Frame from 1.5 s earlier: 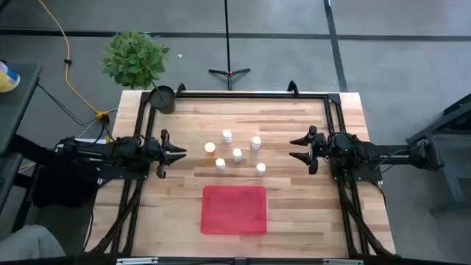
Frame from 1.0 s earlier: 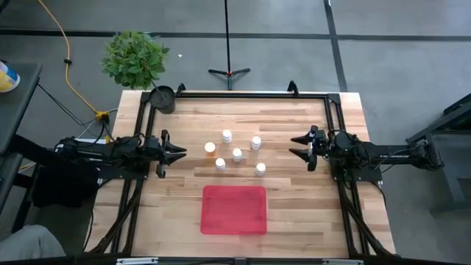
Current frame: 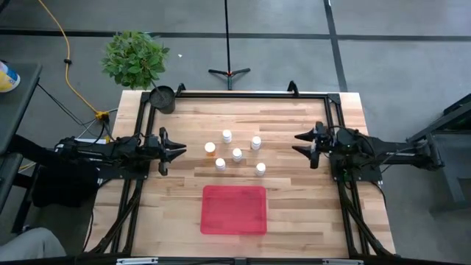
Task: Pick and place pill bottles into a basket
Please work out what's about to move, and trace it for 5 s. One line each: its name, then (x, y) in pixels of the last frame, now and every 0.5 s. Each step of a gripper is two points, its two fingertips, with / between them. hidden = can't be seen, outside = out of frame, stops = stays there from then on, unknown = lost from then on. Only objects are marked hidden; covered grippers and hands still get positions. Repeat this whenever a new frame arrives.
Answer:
robot's left gripper: (187, 146)/(187, 151) (178, 140)/(178, 145) (172, 136)/(172, 142) stops
robot's right gripper: (292, 146)/(294, 137) (298, 147)/(300, 138) (298, 149)/(299, 140) (292, 159)/(293, 150) (294, 154)/(295, 143) (284, 154)/(286, 143) (278, 158)/(279, 148) (263, 159)/(265, 148) (255, 170)/(254, 161) (257, 169)/(257, 158) (260, 170)/(260, 159)

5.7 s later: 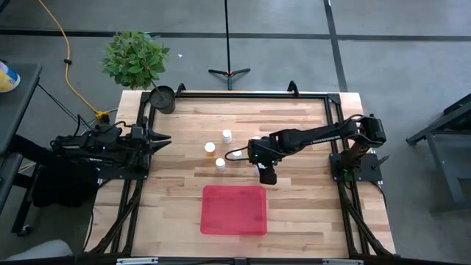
white pill bottle: (261, 169) (261, 169) (261, 169) (261, 169) (261, 169) hidden hidden (247, 177) hidden hidden hidden
robot's right gripper: (259, 173)/(259, 162) (258, 173)/(258, 162) (258, 175)/(258, 164) (258, 175)/(258, 164) (258, 173)/(258, 165) (259, 173)/(259, 166) (256, 172)/(257, 165) (249, 172)/(250, 165) (248, 195)/(248, 188) (247, 207)/(248, 199) (245, 204)/(247, 196)

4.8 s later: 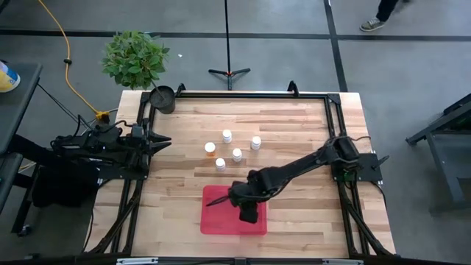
robot's right gripper: (245, 206)/(247, 198) (249, 199)/(251, 192) (248, 202)/(252, 191) (247, 204)/(250, 193) (239, 195)/(243, 183) (229, 179)/(231, 166) (226, 171)/(229, 158) (248, 153)/(251, 142) (260, 151)/(265, 142) (261, 148)/(265, 140) (257, 143)/(261, 134)

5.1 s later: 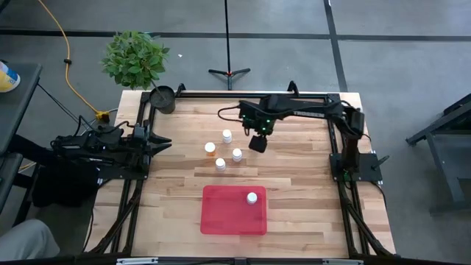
robot's right gripper: (257, 143)/(260, 134) (255, 144)/(259, 134) (252, 143)/(256, 134) (253, 143)/(258, 133) (253, 143)/(259, 133) (253, 147)/(258, 137) (254, 145)/(258, 138) (255, 145)/(257, 140) (256, 146)/(259, 140) (242, 136)/(245, 130) (233, 164)/(234, 157)

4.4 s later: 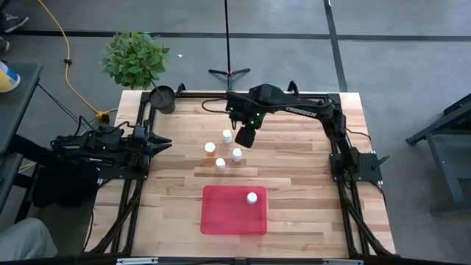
robot's right gripper: (247, 135)/(249, 129) (235, 158)/(236, 151) (229, 186)/(230, 178) (235, 207)/(237, 200) (239, 213)/(241, 206) (243, 213)/(245, 205) (248, 215)/(250, 207) (249, 220)/(251, 212) (247, 222)/(250, 211) (243, 221)/(246, 209) (231, 215)/(233, 203)

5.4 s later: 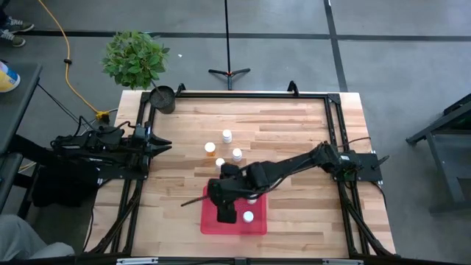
robot's right gripper: (216, 204)/(218, 190) (209, 175)/(210, 161) (218, 146)/(220, 133) (231, 125)/(234, 114) (237, 123)/(240, 112) (230, 124)/(232, 114) (229, 125)/(232, 114) (231, 132)/(236, 122) (235, 148)/(241, 135) (235, 158)/(240, 145) (233, 157)/(239, 145)

